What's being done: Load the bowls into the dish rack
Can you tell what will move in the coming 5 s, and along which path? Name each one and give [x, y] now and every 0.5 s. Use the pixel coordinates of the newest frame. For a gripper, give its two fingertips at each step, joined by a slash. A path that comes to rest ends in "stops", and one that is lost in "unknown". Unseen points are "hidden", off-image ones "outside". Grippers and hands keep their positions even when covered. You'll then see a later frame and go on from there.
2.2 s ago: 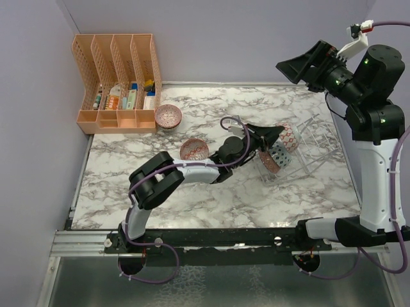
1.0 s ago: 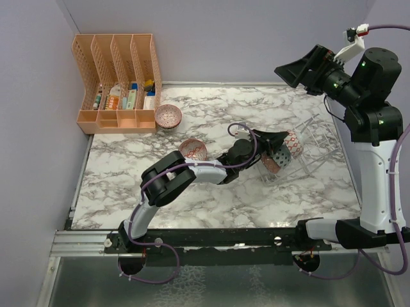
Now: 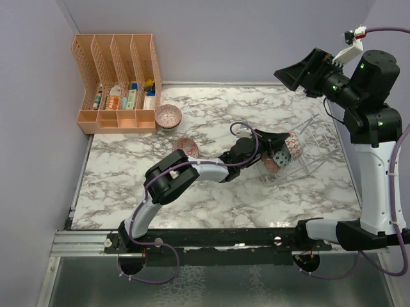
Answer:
robot's left gripper: [289, 135]/[289, 135] [289, 139]/[289, 135] [289, 144]/[290, 137] [283, 147]/[286, 138] [274, 147]/[278, 137] [235, 141]/[246, 125] [195, 144]/[213, 137] [191, 152]/[206, 150] [197, 149]/[202, 149] [201, 148]/[201, 148] [229, 111]/[229, 111]
robot's right gripper: [277, 72]/[295, 77] [276, 73]/[295, 78] [275, 74]/[294, 79] [276, 74]/[294, 79] [276, 74]/[294, 79] [276, 74]/[295, 79] [270, 82]/[288, 87] [270, 82]/[287, 87] [270, 82]/[287, 88] [269, 83]/[287, 88] [275, 71]/[293, 75]

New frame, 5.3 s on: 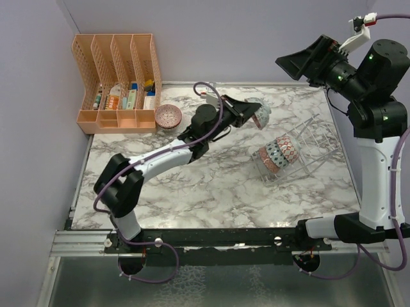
grey-green bowl with red-patterned interior: [259, 113] [284, 120] [303, 125] [305, 130] [303, 135] [302, 138] [302, 140] [303, 141] [299, 143] [295, 146] [293, 146]
robot's left gripper: [261, 106]/[261, 105] [295, 111]/[295, 110] [303, 117]/[302, 116] [300, 123]/[300, 123] [299, 127]/[299, 126] [299, 128]/[298, 128] [297, 128]/[297, 127] [298, 132]/[298, 131] [295, 134]/[294, 133] [289, 138]/[289, 136] [286, 141]/[287, 135]
robot's right gripper: [278, 59]/[296, 65] [280, 59]/[298, 65] [280, 62]/[298, 67] [278, 65]/[297, 70] [277, 67]/[296, 72] [276, 69]/[294, 74] [274, 72]/[293, 77] [273, 74]/[292, 79] stops

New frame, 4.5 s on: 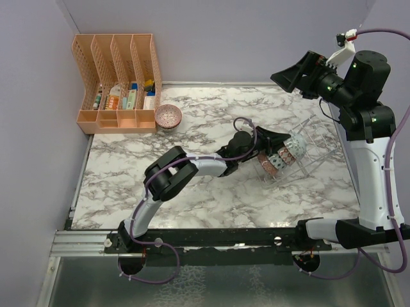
white dark-dotted bowl with pink interior: [168, 116] [168, 116] [168, 116] [168, 116] [168, 116] [168, 116] [168, 116] [168, 116] [167, 116] [165, 110] [178, 101]
robot's left gripper: [289, 138]/[289, 136] [286, 141]/[287, 135] [278, 139]/[281, 132] [246, 129]/[252, 121] [188, 108]/[209, 106] [170, 114]/[182, 117] [172, 117]/[184, 119] [176, 120]/[187, 122] [179, 122]/[182, 122] [178, 115]/[179, 115] [183, 98]/[183, 98]
robot's right gripper: [273, 76]/[292, 81] [273, 76]/[292, 81] [273, 76]/[292, 81] [272, 75]/[290, 79] [268, 79]/[284, 83] [266, 82]/[282, 86] [266, 82]/[282, 86] [266, 82]/[282, 86] [266, 82]/[282, 86] [265, 84]/[281, 89] [268, 79]/[284, 83]

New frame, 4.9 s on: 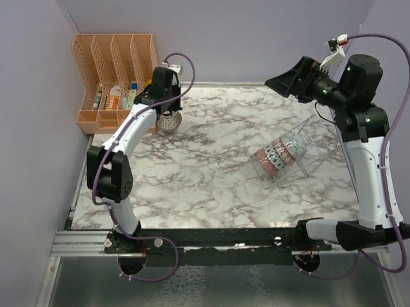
white dark-dotted bowl with pink interior: [163, 101] [240, 99] [287, 118] [308, 122] [309, 132] [305, 137] [304, 139] stops
robot's left gripper: [179, 104]/[180, 104] [237, 90]/[238, 90] [283, 112]/[283, 112] [298, 112]/[298, 111] [299, 120]/[298, 120] [295, 125]/[295, 125] [294, 126]/[294, 126] [296, 129]/[296, 127] [295, 133]/[295, 129] [290, 133]/[290, 128] [265, 122]/[268, 113]
robot's right gripper: [267, 82]/[283, 86] [274, 66]/[290, 71] [280, 68]/[296, 73] [280, 73]/[298, 77] [281, 76]/[300, 80] [281, 78]/[300, 82] stops

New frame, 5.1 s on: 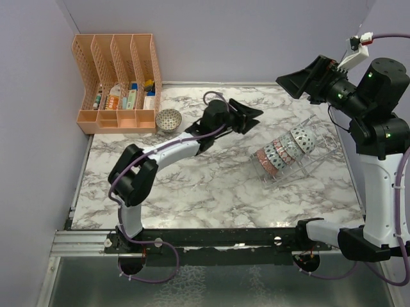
brown lattice-patterned bowl: [168, 120] [168, 120] [168, 120] [168, 120] [168, 120] [205, 111] [274, 111] [311, 115] [314, 121] [317, 128] [318, 133]
robot's left gripper: [258, 120]/[261, 112] [195, 104]/[210, 100] [177, 117]/[191, 124] [175, 123]/[184, 127] [180, 126]/[181, 126] [217, 91]/[217, 91] [285, 94]/[285, 93] [307, 100]/[307, 99] [309, 107]/[309, 106] [311, 115]/[311, 114] [313, 118]/[312, 118]
robot's right gripper: [278, 78]/[297, 82] [273, 79]/[290, 81] [267, 83]/[283, 87] [264, 83]/[280, 88] [265, 81]/[282, 86] [274, 70]/[289, 76] [289, 57]/[304, 64] [292, 62]/[306, 70] [291, 67]/[306, 75] [291, 71]/[307, 78] [289, 73]/[306, 80]

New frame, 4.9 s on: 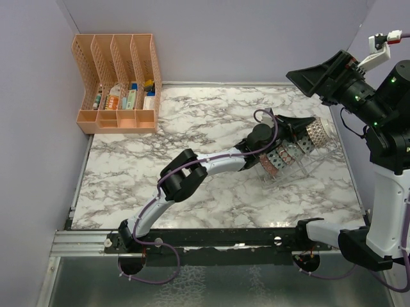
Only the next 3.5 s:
robot's left gripper: [313, 118]/[312, 117] [308, 122]/[308, 122] [307, 124]/[306, 120] [304, 126]/[304, 116] [298, 129]/[298, 111] [275, 125]/[278, 102] [206, 115]/[220, 98] [160, 121]/[183, 111]
robot's right gripper: [289, 73]/[306, 80] [288, 74]/[305, 81] [287, 74]/[305, 81] [287, 75]/[304, 81] [285, 78]/[303, 84] [283, 76]/[300, 82] [276, 66]/[294, 72] [268, 67]/[286, 73]

